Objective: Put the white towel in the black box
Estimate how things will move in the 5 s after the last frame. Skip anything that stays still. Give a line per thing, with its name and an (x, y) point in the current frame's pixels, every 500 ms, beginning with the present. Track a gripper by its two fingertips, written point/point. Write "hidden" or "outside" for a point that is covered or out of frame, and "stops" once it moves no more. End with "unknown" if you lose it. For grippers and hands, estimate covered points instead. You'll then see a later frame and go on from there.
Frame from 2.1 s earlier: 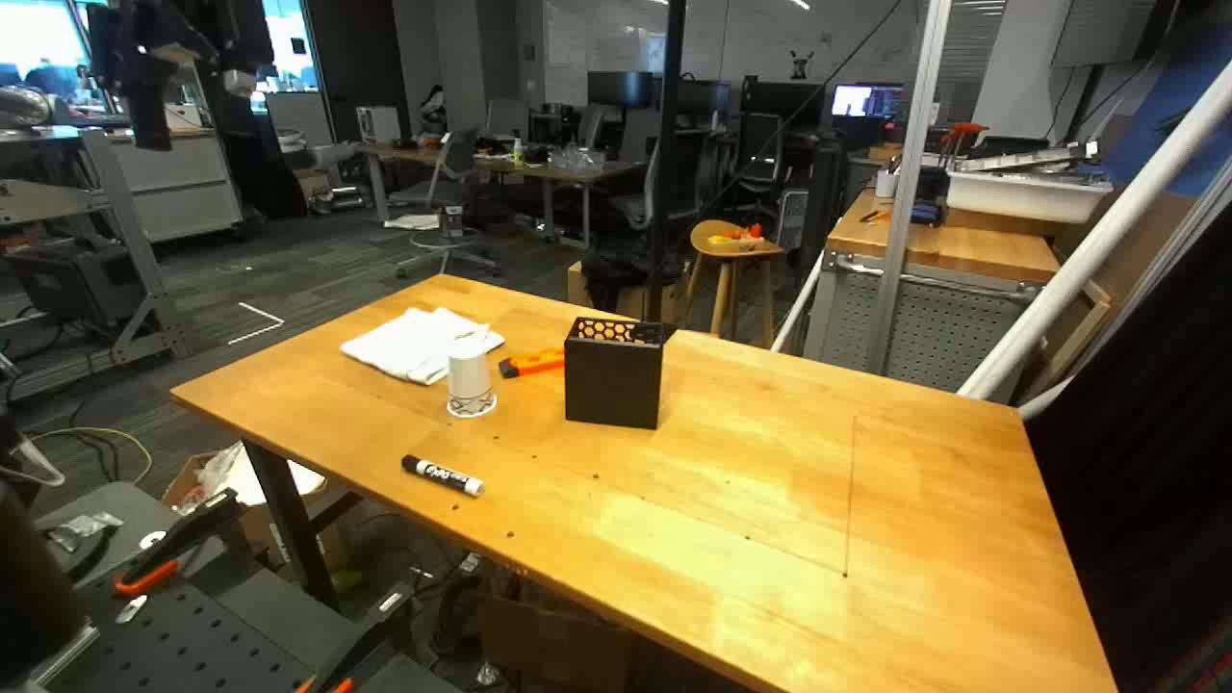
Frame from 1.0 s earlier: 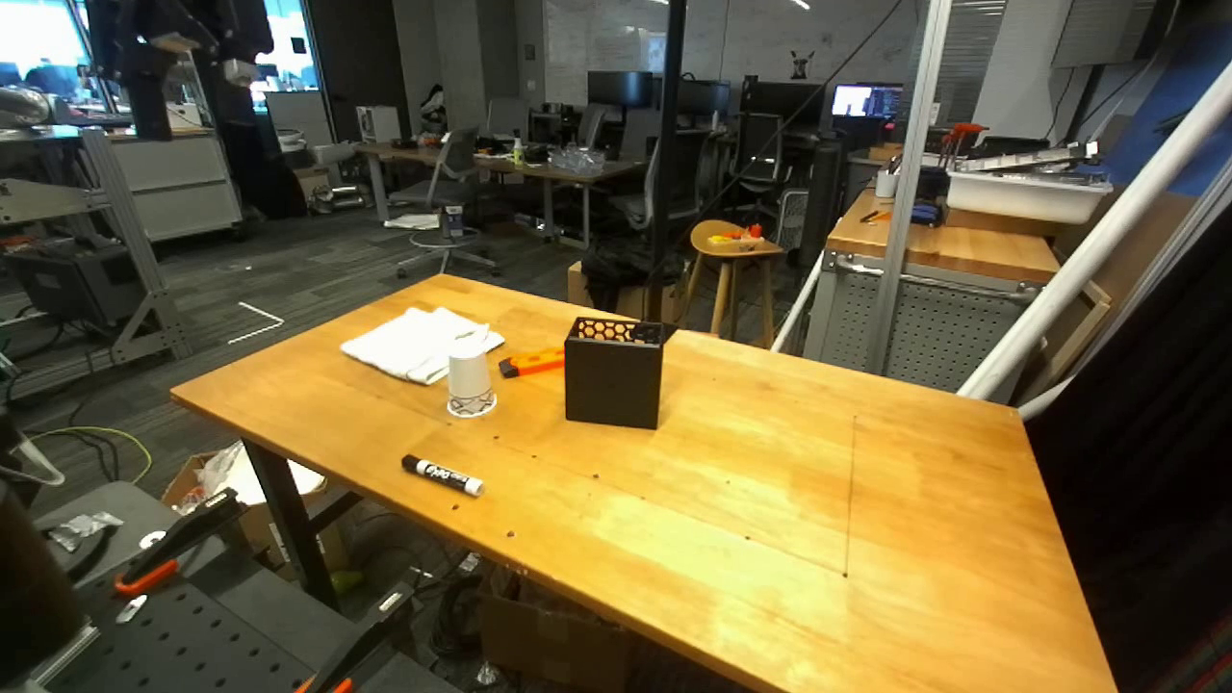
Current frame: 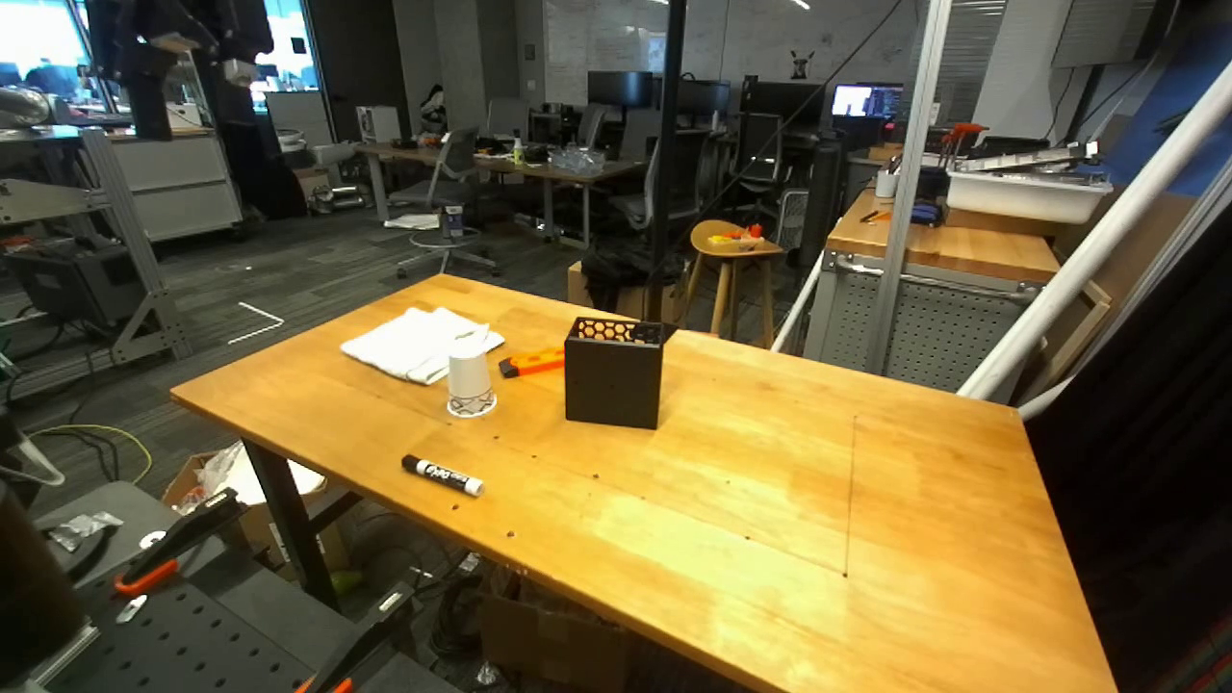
white towel: (422, 345) (422, 345) (422, 345) (422, 345) (422, 345) (422, 345) (422, 345) (421, 346) (419, 348) (416, 340) (423, 308)
gripper: (238, 119)/(158, 136) (232, 137)/(148, 153) (255, 157)/(172, 172) (353, 165)/(288, 182) (405, 207)/(349, 220) (408, 250)/(358, 265) (431, 289)/(386, 307) (439, 341)/(395, 360) (429, 353)/(401, 365) (413, 347)/(409, 348) (418, 306)/(418, 306)

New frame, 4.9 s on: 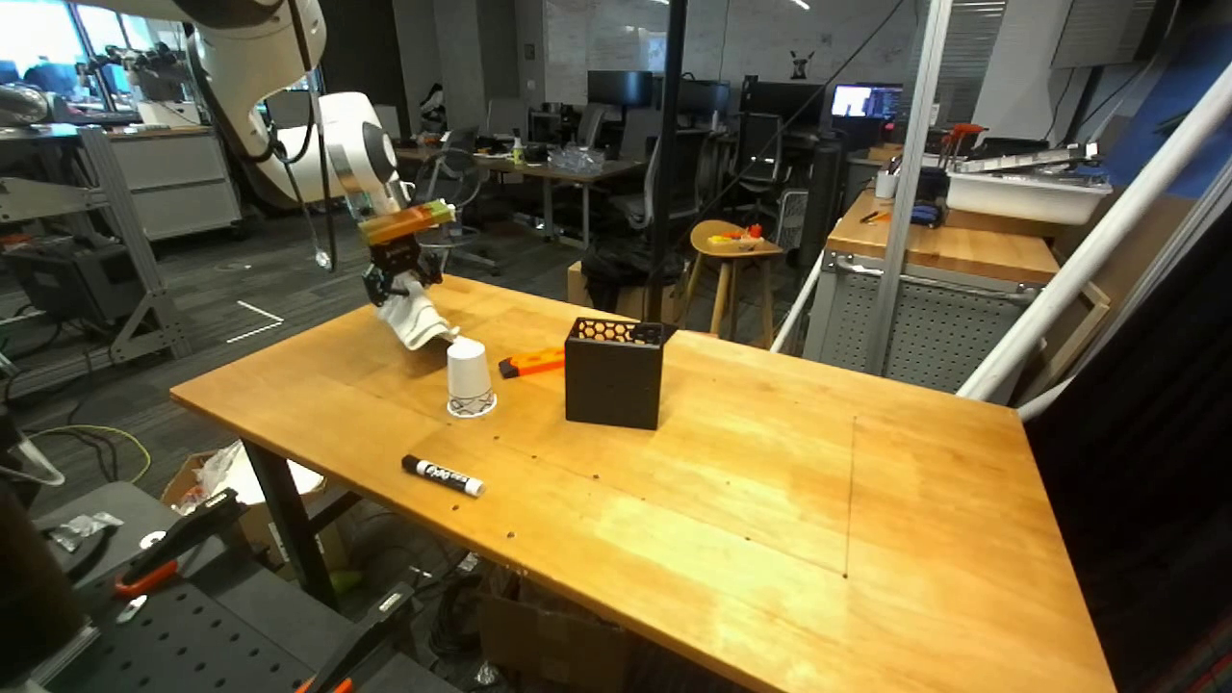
white towel: (416, 314) (468, 270) (561, 259) (620, 281) (619, 308) (617, 328) (615, 343) (613, 348) (606, 344) (601, 335) (599, 331)
gripper: (416, 313)/(416, 313) (465, 264)/(465, 264) (567, 248)/(567, 248) (625, 269)/(625, 269) (629, 306)/(629, 306) (636, 331)/(636, 331) (638, 358)/(638, 358) (636, 358)/(636, 358) (643, 355)/(616, 358) (671, 303)/(613, 313) (672, 264)/(619, 276)

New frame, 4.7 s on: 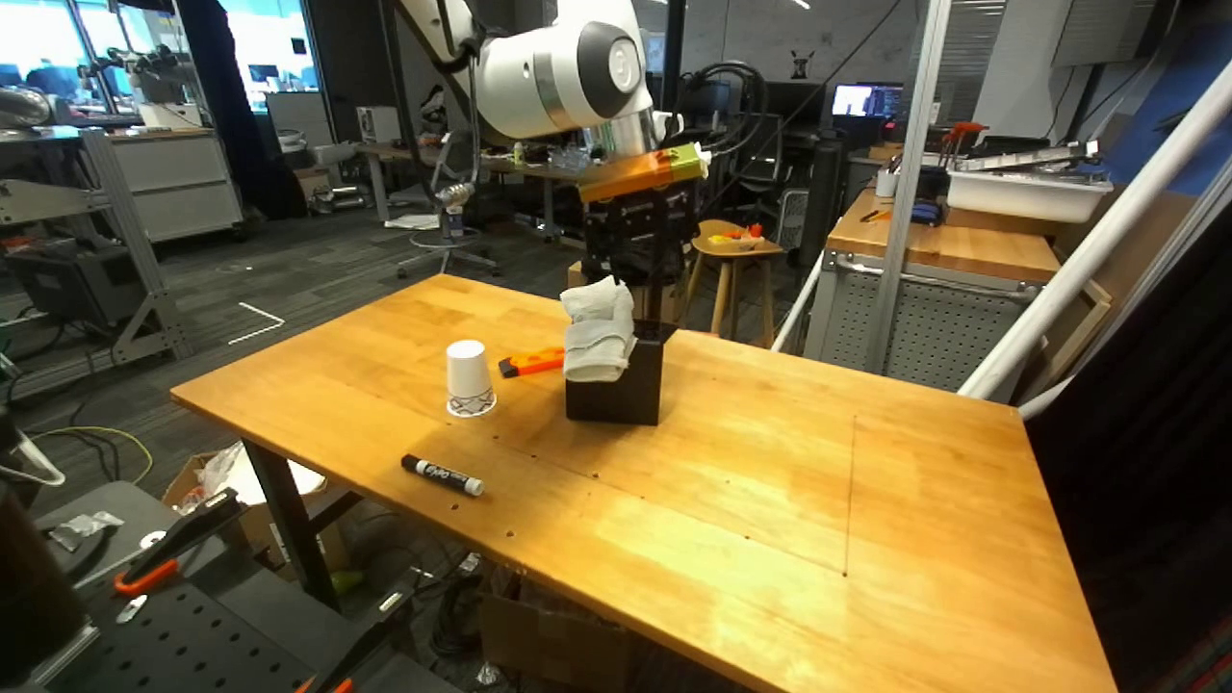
gripper: (679, 272)/(620, 284) (654, 285)/(617, 293) (622, 320)/(620, 320) (612, 325)/(611, 325) (607, 349)/(607, 349) (604, 369)/(604, 369) (597, 378)/(596, 378) (622, 358)/(621, 358) (641, 300)/(641, 300) (607, 303)/(606, 303) (571, 311)/(571, 311)

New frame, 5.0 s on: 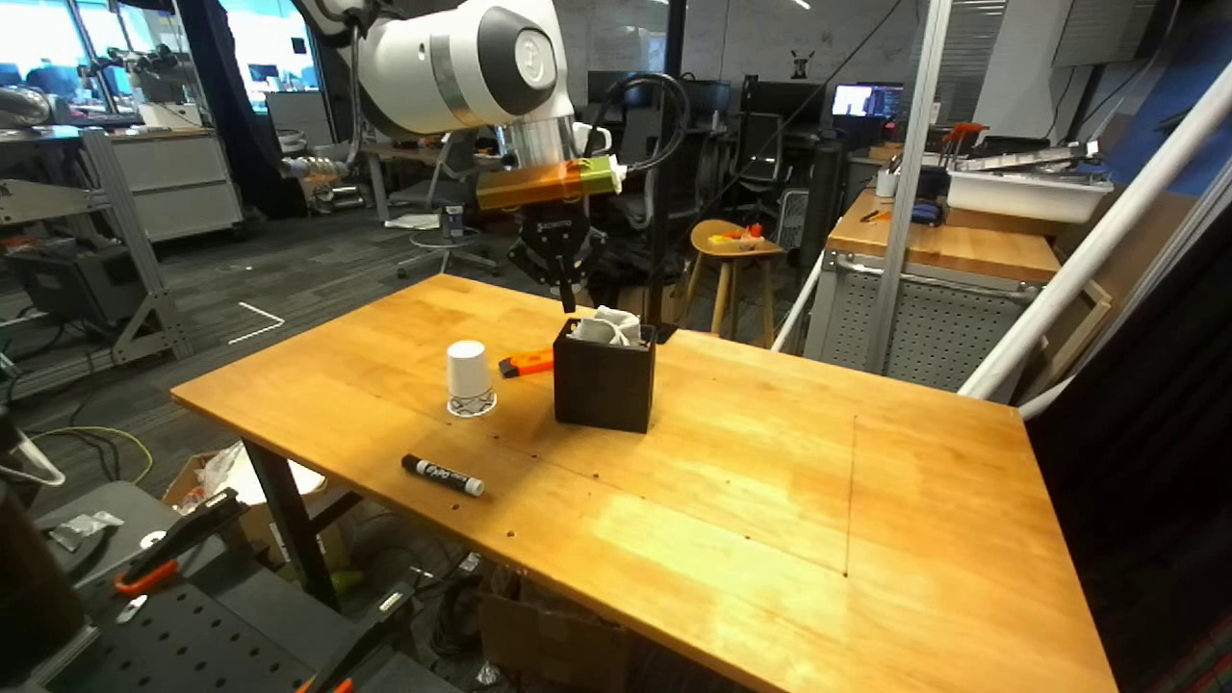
gripper: (571, 311)/(571, 311) (576, 321)/(575, 321) (590, 324)/(589, 324) (609, 335)/(609, 335) (615, 365)/(614, 365) (597, 383)/(597, 383) (598, 377)/(597, 377) (629, 320)/(628, 320) (622, 293)/(621, 293) (614, 302)/(613, 302) (603, 317)/(602, 317)

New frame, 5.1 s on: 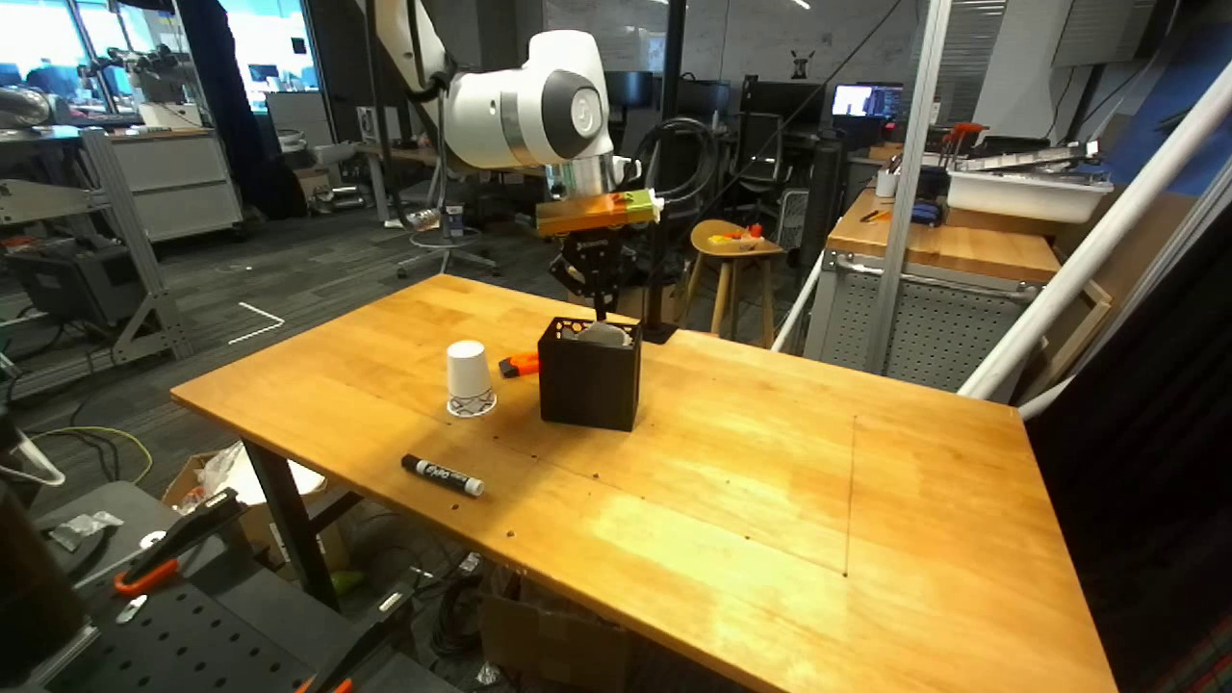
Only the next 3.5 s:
gripper: (602, 319)/(601, 319) (598, 328)/(597, 328) (594, 339)/(594, 339) (590, 351)/(590, 351) (581, 368)/(581, 369) (567, 372)/(567, 372) (587, 347)/(587, 347) (606, 285)/(605, 285)

